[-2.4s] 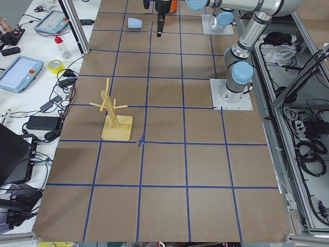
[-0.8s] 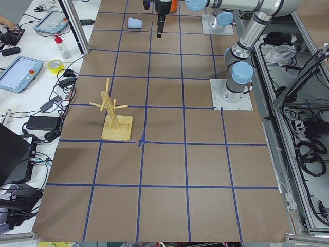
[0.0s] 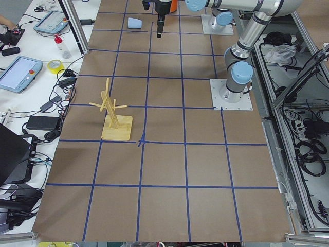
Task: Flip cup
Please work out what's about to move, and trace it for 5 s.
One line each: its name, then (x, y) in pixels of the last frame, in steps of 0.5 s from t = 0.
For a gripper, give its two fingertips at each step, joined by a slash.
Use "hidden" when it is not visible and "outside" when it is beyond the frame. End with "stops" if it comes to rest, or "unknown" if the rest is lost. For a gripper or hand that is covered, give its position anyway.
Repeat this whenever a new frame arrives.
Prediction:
light blue cup: (135, 23) (134, 24) (134, 24) (133, 24) (132, 25) (131, 26) (130, 29) (128, 32) (129, 37) (131, 44) (135, 50)
robot's right gripper: (144, 5)/outside (137, 20)/(139, 13) (136, 27)/(139, 20) (135, 31)/(138, 24) (133, 31)/(135, 24) (129, 30)/(132, 24) (126, 30)/(129, 25) (125, 37)/(126, 31) (129, 43)/(127, 36) (136, 50)/(128, 44) (143, 58)/(133, 55)

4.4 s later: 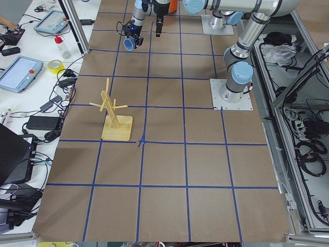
light blue cup: (131, 44) (134, 49) (138, 55) (142, 60) (141, 61) hidden hidden hidden (141, 57) (140, 55) (139, 52)
robot's left gripper: (158, 37)/(159, 26) (159, 39)/(159, 27) (157, 44)/(157, 30) (152, 55)/(150, 40) (147, 63)/(146, 48) (142, 66)/(142, 51) (139, 65)/(140, 52) (137, 60)/(138, 49) (140, 62)/(139, 51) (141, 57)/(141, 49) (139, 49)/(139, 48)
robot's right gripper: (135, 49)/(128, 43) (142, 57)/(132, 54) (146, 62)/(137, 60) (148, 62)/(137, 60) (148, 55)/(136, 52) (143, 29)/(132, 23) (141, 5)/outside outside outside outside outside

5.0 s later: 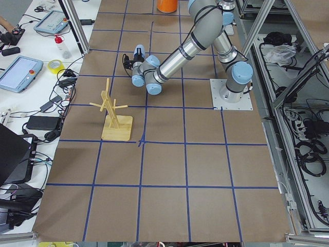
light blue cup: (139, 52) hidden hidden (122, 67) (125, 76) (125, 80) (125, 83) stops
robot's left gripper: (140, 49)/(140, 49) (136, 37)/(136, 36) (124, 44)/(124, 43) (123, 64)/(123, 64) (128, 73)/(129, 72) (127, 75)/(127, 75) (127, 78)/(128, 78) (128, 80)/(128, 80) (126, 81)/(129, 75) (131, 68)/(136, 59) (146, 49)/(150, 40)

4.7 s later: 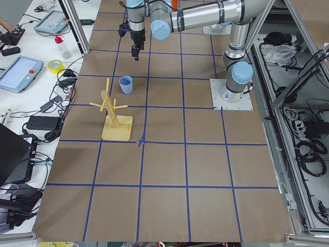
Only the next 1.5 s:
robot's left gripper: (137, 60)/(142, 51) (150, 44)/(153, 35) (156, 41)/(159, 31) (155, 36)/(158, 26)

